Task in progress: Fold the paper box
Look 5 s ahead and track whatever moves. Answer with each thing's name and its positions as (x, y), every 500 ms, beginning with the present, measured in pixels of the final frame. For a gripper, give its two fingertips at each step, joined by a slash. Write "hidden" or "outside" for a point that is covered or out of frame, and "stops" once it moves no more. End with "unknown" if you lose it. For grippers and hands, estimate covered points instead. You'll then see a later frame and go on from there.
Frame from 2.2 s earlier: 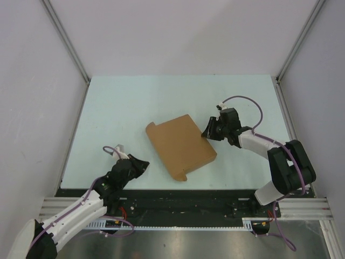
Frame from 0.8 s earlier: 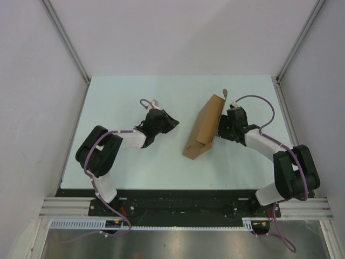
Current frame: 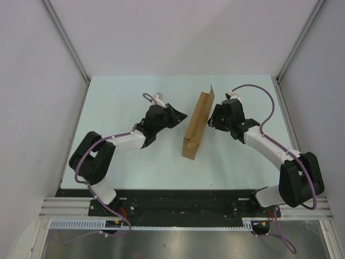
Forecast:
robot's left gripper: (185, 117)/(186, 116) (188, 118)/(190, 117) (188, 120)/(189, 119) (189, 128)/(191, 127) (193, 134)/(195, 133) (189, 131)/(191, 131) (163, 120)/(165, 118) (169, 119)/(170, 118) (189, 137)/(190, 136) (193, 136)/(194, 135) (195, 139)/(196, 138)
robot's right gripper: (209, 122)/(216, 124) (206, 122)/(213, 124) (205, 123)/(213, 125) (207, 121)/(216, 123) (210, 114)/(219, 117) (217, 111)/(226, 115) (225, 101)/(235, 106) (224, 99)/(232, 104) (202, 99)/(208, 103) (190, 102)/(195, 106) (184, 108)/(189, 112)

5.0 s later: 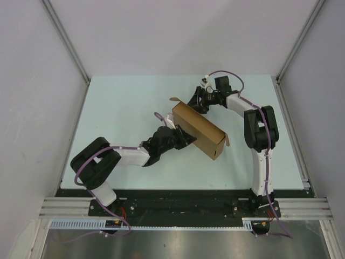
robot's left gripper: (195, 139)/(196, 138) (192, 141)/(194, 140) (196, 142)/(197, 141) (197, 139)/(199, 139) (193, 138)/(195, 138) (145, 134)/(157, 129) (132, 124)/(146, 119) (134, 101)/(148, 100) (149, 92)/(161, 97) (150, 96)/(160, 100) (157, 98)/(166, 101)
robot's right gripper: (185, 108)/(189, 112) (181, 114)/(185, 117) (188, 112)/(194, 117) (192, 113)/(198, 117) (208, 98)/(218, 103) (237, 90)/(256, 94) (219, 141)/(236, 138) (225, 139)/(240, 138) (227, 135)/(238, 135) (226, 137)/(229, 137) (227, 136)/(227, 136)

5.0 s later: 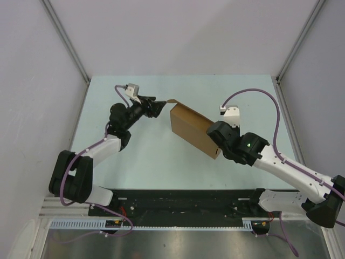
brown cardboard box: (198, 130) (198, 129) (197, 129) (197, 128) (196, 128) (195, 126) (194, 125) (192, 122) stops
robot's left gripper: (156, 98)/(165, 101) (161, 97)/(170, 101) (159, 97)/(170, 104) (161, 97)/(170, 106) (167, 101)/(169, 104) (170, 104)/(171, 104) (171, 101)/(171, 101) (172, 96)/(172, 96) (174, 94)/(174, 94) (172, 95)/(175, 97) (170, 99)/(173, 101)

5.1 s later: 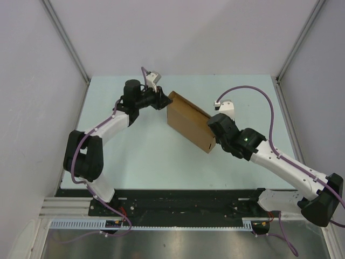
robot's left gripper: (171, 99)/(173, 100) (169, 102)/(170, 102) (167, 103)/(168, 103) (165, 106)/(166, 107) (165, 107)/(166, 107) (165, 106)/(165, 107) (165, 106)/(166, 107) (165, 106)/(165, 106) (165, 106)/(166, 107) (161, 102)/(166, 104) (163, 102)/(164, 102)

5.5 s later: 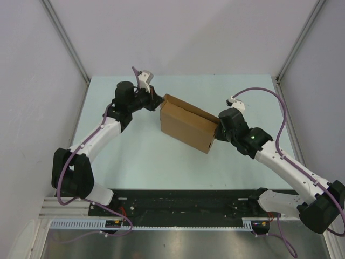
robot's left gripper: (164, 99)/(164, 99) (163, 101)/(163, 101) (161, 105)/(161, 105) (161, 106)/(161, 106) (162, 107)/(162, 107) (162, 108)/(162, 108) (162, 108)/(162, 108) stops
robot's right gripper: (216, 131)/(216, 131) (214, 131)/(214, 131) (213, 131)/(213, 131) (209, 134)/(217, 135) (213, 133)/(221, 133) (216, 128)/(218, 129) (218, 125)/(221, 125) (219, 123)/(219, 123) (218, 124)/(218, 124) (218, 129)/(218, 129) (219, 130)/(219, 130)

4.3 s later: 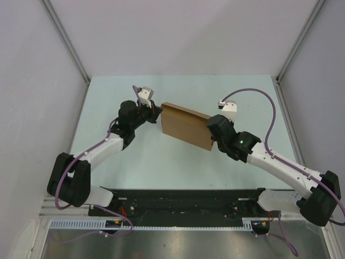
robot's right gripper: (218, 128)/(218, 128) (219, 130)/(219, 130) (219, 130)/(219, 130) (219, 130)/(219, 130) (219, 129)/(219, 129) (219, 129)/(219, 129) (219, 129)/(219, 129) (219, 129)/(219, 129) (219, 129)/(219, 129) (219, 130)/(219, 130) (219, 131)/(226, 131)

